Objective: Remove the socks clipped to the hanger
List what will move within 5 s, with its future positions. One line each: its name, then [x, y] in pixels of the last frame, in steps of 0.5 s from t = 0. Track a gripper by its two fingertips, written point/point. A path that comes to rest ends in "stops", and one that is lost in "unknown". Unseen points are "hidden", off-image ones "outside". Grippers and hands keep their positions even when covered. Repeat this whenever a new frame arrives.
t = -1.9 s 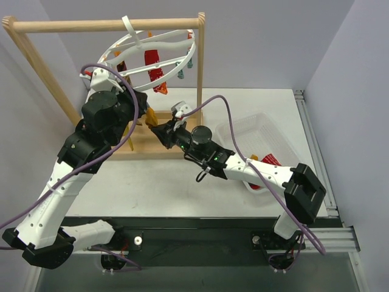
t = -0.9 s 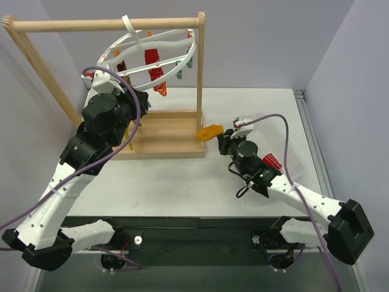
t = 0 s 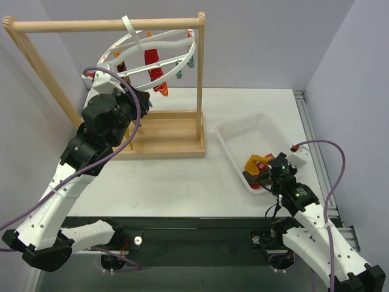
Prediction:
yellow sock: [128, 130] [128, 130] [128, 129] [130, 130] [128, 129] [131, 128] [131, 127] [131, 130] [137, 127] [140, 125] [140, 125]
beige striped sock: [130, 93] [129, 95] [127, 99] hidden hidden hidden hidden hidden [120, 100] stops
red patterned sock: [155, 70] [153, 72] [150, 71] [145, 73] stops
robot's left gripper: [141, 95]/[147, 93] [145, 92]/[151, 91] [149, 92]/[154, 91] [154, 89]/[159, 88] [154, 90]/[160, 88] [155, 89]/[160, 88] [156, 89]/[161, 88] [151, 94]/[166, 93] [110, 99]/[124, 98] [110, 105]/[124, 102] [105, 105]/[118, 101]
robot's right gripper: [274, 165]/[279, 168] [239, 154]/[255, 154] [165, 138]/[181, 129] [137, 138]/[151, 127] [138, 148]/[151, 136] [137, 150]/[150, 138] [133, 140]/[137, 137] [134, 145]/[136, 144] [140, 144]/[142, 143] [147, 148]/[149, 147] [147, 148]/[149, 146]

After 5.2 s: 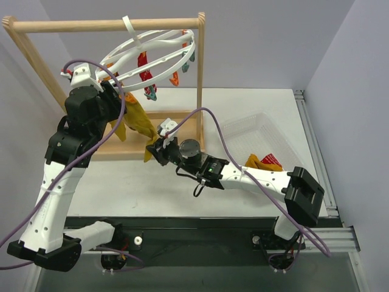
yellow sock: [140, 125] [142, 125] [141, 128] [143, 129] [140, 128] [142, 127] [150, 126] [153, 127] [162, 121] [169, 115] [171, 114]
yellow sock: [118, 119] [125, 119] [122, 119] [126, 120] [122, 118] [125, 117] [125, 117] [124, 118] [126, 120] [129, 122] [131, 122]
beige striped sock: [120, 100] hidden hidden [122, 101] hidden hidden [120, 105] [121, 105] [125, 108] [129, 112] [128, 114]
red patterned sock: [146, 75] [151, 74] [149, 73] [145, 74] [151, 74] [153, 73] [148, 72] [146, 72] [144, 74] [140, 79] [136, 84]
robot's left gripper: [109, 103]/[122, 98] [113, 100]/[129, 94] [116, 98]/[130, 92] [118, 101]/[137, 95] [115, 97]/[132, 90] [120, 95]/[138, 89] [119, 113]/[139, 110] [119, 101]/[138, 99] [129, 103]/[142, 98] [133, 96]/[142, 90] [145, 94]/[151, 89]
robot's right gripper: [147, 147]/[149, 145] [147, 147]/[149, 146] [146, 153]/[147, 151] [146, 152]/[148, 150] [146, 153]/[148, 151] [146, 152]/[148, 150] [158, 150]/[159, 148] [163, 151]/[164, 150] [173, 131]/[173, 131] [181, 113]/[180, 113] [182, 110]/[181, 110]

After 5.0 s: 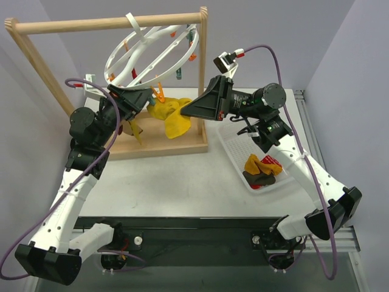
yellow sock: [171, 114] [177, 122] [203, 150] [240, 150] [269, 152] [257, 153] stops
yellow sock: [131, 122] [133, 124] [136, 124] [129, 127] [134, 125] [129, 126] [134, 125] [131, 127] [131, 128] [135, 131] [140, 128]
robot's left gripper: [146, 94]/[152, 89] [156, 87]/[159, 85] [158, 87]/[160, 86] [151, 88]/[154, 87] [151, 88]/[153, 88] [151, 88]/[153, 88] [153, 88]/[155, 88] [155, 88]/[157, 87] [154, 88]/[157, 87] [144, 104]/[158, 105] [106, 114]/[121, 114]
robot's right gripper: [182, 110]/[181, 110] [179, 114]/[179, 114] [192, 137]/[192, 137] [238, 143]/[240, 143] [261, 140]/[269, 142] [216, 139]/[232, 136] [145, 150]/[159, 137] [133, 139]/[141, 133] [132, 141]/[133, 140] [141, 143]/[143, 142] [149, 148]/[151, 147]

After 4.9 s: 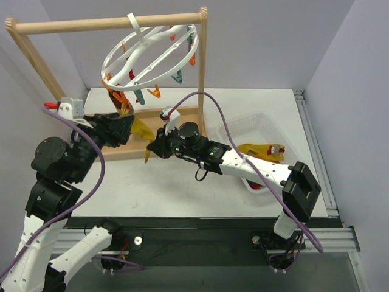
yellow sock: [139, 128] [142, 130] [142, 131] [141, 134] [147, 130] [199, 164] [251, 146] [252, 146] [252, 142] stops
beige striped sock: [123, 114] [125, 116] [125, 116] [126, 117] [126, 116] [127, 117] [127, 120] [133, 125] [137, 125] stops
beige striped sock: [122, 109] [123, 111] [123, 111] [125, 113] [126, 112] [126, 113] [124, 117] [124, 123] stops
red patterned sock: [133, 82] [133, 83] [134, 83] [135, 85] [136, 82] [134, 85] [131, 90] [126, 95] [125, 96] hidden hidden
robot's left gripper: [118, 113]/[133, 114] [111, 114]/[129, 111] [114, 108]/[131, 103] [118, 97]/[131, 93] [126, 93]/[126, 93] [124, 94]/[127, 93] [133, 93]/[136, 93] [147, 91]/[150, 91] [156, 89]/[158, 89] stops
robot's right gripper: [148, 146]/[150, 145] [150, 146]/[152, 145] [152, 149]/[153, 148] [151, 155]/[152, 153] [157, 155]/[159, 154] [192, 149]/[194, 148] [250, 134]/[252, 135] [253, 143]/[255, 144] [245, 138]/[256, 140] [216, 138]/[236, 136] [163, 152]/[182, 138]

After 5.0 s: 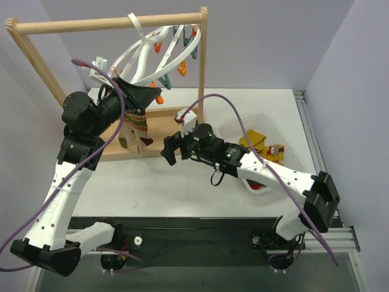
beige striped sock: [140, 126] [140, 126] [139, 126] [139, 127] [142, 133] [143, 130] [149, 134] [156, 139] [159, 140] [160, 139] [182, 150]
beige striped sock: [126, 123] [126, 123] [127, 123] [126, 124] [128, 126] [124, 118] [130, 121] [128, 123] [133, 124] stops
robot's left gripper: [158, 89]/[161, 88] [159, 90]/[161, 90] [159, 90]/[162, 90] [160, 90]/[162, 90] [155, 95]/[162, 95] [118, 106]/[132, 107] [115, 109]/[128, 106] [127, 107]/[140, 103] [137, 106]/[148, 101] [141, 99]/[147, 97] [141, 98]/[146, 97]
robot's right gripper: [162, 152]/[182, 138] [153, 147]/[172, 131] [145, 149]/[154, 140] [140, 142]/[145, 138] [145, 144]/[146, 142] [151, 143]/[153, 141] [157, 148]/[159, 147] [162, 153]/[164, 151] [165, 154]/[167, 152] [166, 154]/[168, 152] [177, 156]/[179, 154]

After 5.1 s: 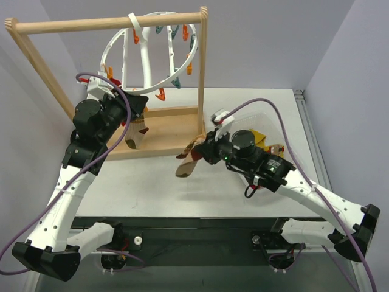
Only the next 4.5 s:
beige striped sock: [191, 155] [251, 143] [263, 160] [265, 158] stops
beige striped sock: [135, 125] [135, 127] [136, 133] [137, 131] [140, 134] [143, 135] [150, 138] [148, 140] stops
red patterned sock: [120, 102] [119, 108] [118, 117] [120, 118] [118, 119] [120, 117] [120, 115] [118, 112] [122, 115] [122, 115]
robot's left gripper: [142, 98]/[147, 97] [144, 95]/[149, 95] [146, 92]/[151, 92] [149, 93]/[154, 93] [152, 93]/[156, 93] [152, 93]/[157, 93] [136, 100]/[149, 101] [106, 107]/[121, 105] [122, 109]/[137, 105] [125, 107]/[139, 101]
robot's right gripper: [196, 147]/[198, 145] [263, 137]/[266, 137] [240, 144]/[261, 144] [167, 151]/[184, 138] [144, 151]/[157, 140] [138, 143]/[139, 141] [145, 150]/[147, 149] [150, 157]/[152, 155] [149, 158]/[151, 156] [150, 161]/[152, 159]

